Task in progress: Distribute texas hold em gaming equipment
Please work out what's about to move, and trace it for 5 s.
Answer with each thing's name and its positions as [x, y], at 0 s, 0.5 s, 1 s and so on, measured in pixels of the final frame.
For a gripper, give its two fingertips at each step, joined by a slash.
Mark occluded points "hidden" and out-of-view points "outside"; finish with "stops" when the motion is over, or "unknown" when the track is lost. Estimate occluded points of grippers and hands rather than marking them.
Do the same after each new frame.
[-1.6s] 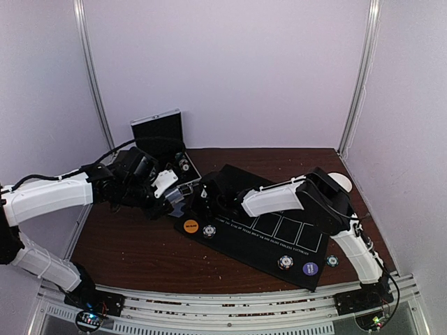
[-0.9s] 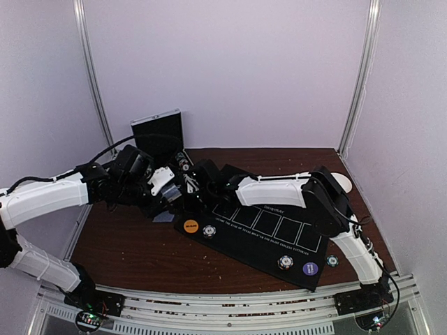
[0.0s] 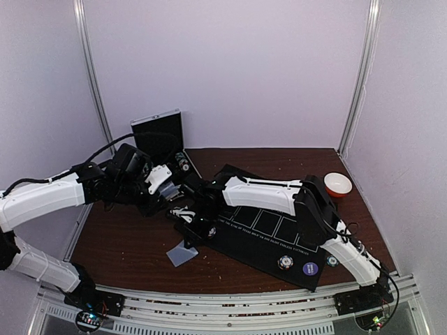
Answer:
blue-backed playing card: [182, 254] [180, 252] [178, 250] stops
blue-backed playing card: [168, 189] [167, 187] [167, 184] [167, 182] [167, 183] [168, 184] [168, 186] [177, 182] [204, 184] [255, 250] [262, 268]
right gripper: [186, 246]/[188, 248] [189, 219]/[191, 223] [192, 193]/[194, 198] [195, 167]/[198, 173] [188, 171]/[190, 177] [180, 177]/[182, 182] [174, 181]/[176, 185] [183, 179]/[184, 181] [209, 177]/[210, 179] [257, 241]/[259, 242] [262, 258]/[266, 260]

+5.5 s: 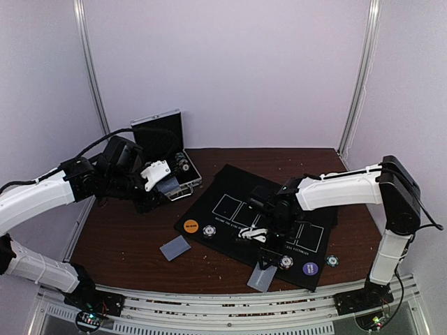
deck of blue-backed cards: [167, 186] [167, 186] [167, 186] [167, 186] [166, 189] [166, 189] [166, 188] [163, 184] [151, 171] stops
blue-backed playing card: [167, 185] [167, 185] [167, 185] [167, 185] [167, 188] [169, 187] [175, 183] [208, 156] [181, 224] [176, 236] [171, 247]
blue-backed playing card: hidden hidden hidden hidden hidden hidden hidden [163, 183] [151, 170] stops
left gripper: [170, 179]/[166, 198] [170, 179]/[166, 198] [170, 179]/[166, 198] [170, 179]/[166, 198] [169, 183]/[166, 201] [169, 182]/[165, 200] [168, 182]/[165, 200] [166, 178]/[162, 195] [154, 165]/[148, 182] stops
right gripper: [261, 267]/[265, 269] [232, 191]/[234, 198] [200, 179]/[201, 187] [168, 179]/[170, 186] [170, 183]/[171, 188] [174, 182]/[175, 184] [181, 178]/[182, 180] [214, 152]/[215, 154] [185, 219]/[187, 221] [179, 229]/[181, 232] [173, 240]/[175, 242]

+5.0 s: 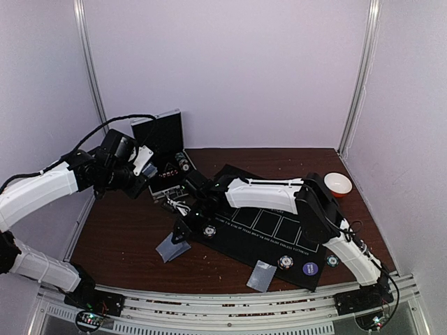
deck of blue-backed cards: [149, 170] [149, 170] [149, 170] [158, 175] [175, 188] [175, 191] stops
blue-backed playing card: [149, 170] [149, 170] [149, 170] [158, 175] [175, 187] [176, 190] [179, 189] [190, 183] [233, 218] [260, 278] [260, 283]
left gripper: [152, 165]/[146, 181] [152, 165]/[146, 181] [152, 165]/[146, 181] [160, 169]/[156, 187] [178, 182]/[174, 200] [178, 185]/[173, 202] stops
right gripper: [172, 240]/[175, 242] [174, 239]/[179, 242] [175, 230]/[181, 233] [194, 165]/[198, 172] [182, 176]/[185, 183] [176, 186]/[178, 191] [183, 185]/[184, 187] [196, 180]/[197, 182] [239, 212]/[241, 214] [263, 271]/[266, 272] [261, 273]/[265, 274]

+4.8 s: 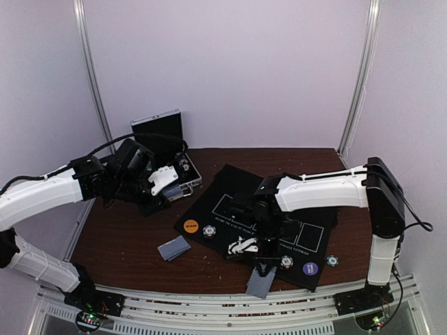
red diamonds playing card: [172, 191] [172, 191] [172, 191] [172, 192] [172, 192] [173, 192] [175, 192] [182, 188] [209, 171] [227, 173] [224, 199]
right gripper: [261, 275]/[264, 276] [260, 271]/[266, 272] [240, 226]/[246, 230] [216, 171]/[219, 177] [185, 179]/[188, 185] [173, 186]/[175, 191] [178, 188]/[180, 191] [188, 184]/[189, 186] [215, 167]/[216, 170] [229, 172]/[231, 174] [223, 202]/[225, 203]

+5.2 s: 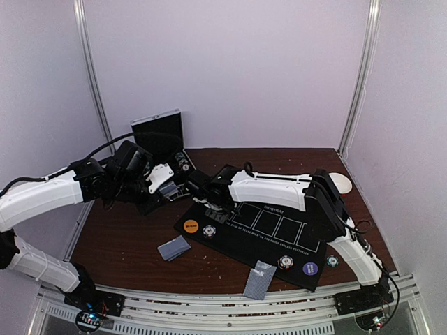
right gripper: [220, 216]/[223, 217] [217, 214]/[221, 216] [214, 214]/[219, 217] [214, 213]/[220, 216] [212, 213]/[219, 216] [215, 211]/[221, 214] [214, 200]/[221, 203] [215, 206]/[220, 209] [207, 196]/[212, 200] [185, 171]/[188, 180] [176, 176]/[179, 185]

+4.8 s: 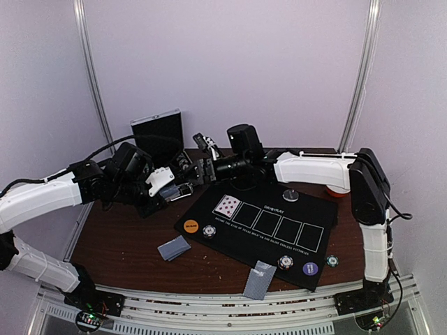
black-suit playing card: [168, 190] [168, 190] [168, 190] [172, 189] [178, 185] [196, 177] [229, 193] [248, 212] [246, 217] stops
right gripper: [177, 174]/[180, 184] [175, 179]/[177, 186] [172, 185]/[174, 189] [176, 186]/[177, 189] [183, 183]/[184, 185] [203, 173]/[204, 175] [233, 192]/[235, 194] [246, 216]/[249, 218] [240, 224]/[243, 225] [236, 224]/[242, 226] [235, 222]/[242, 225]

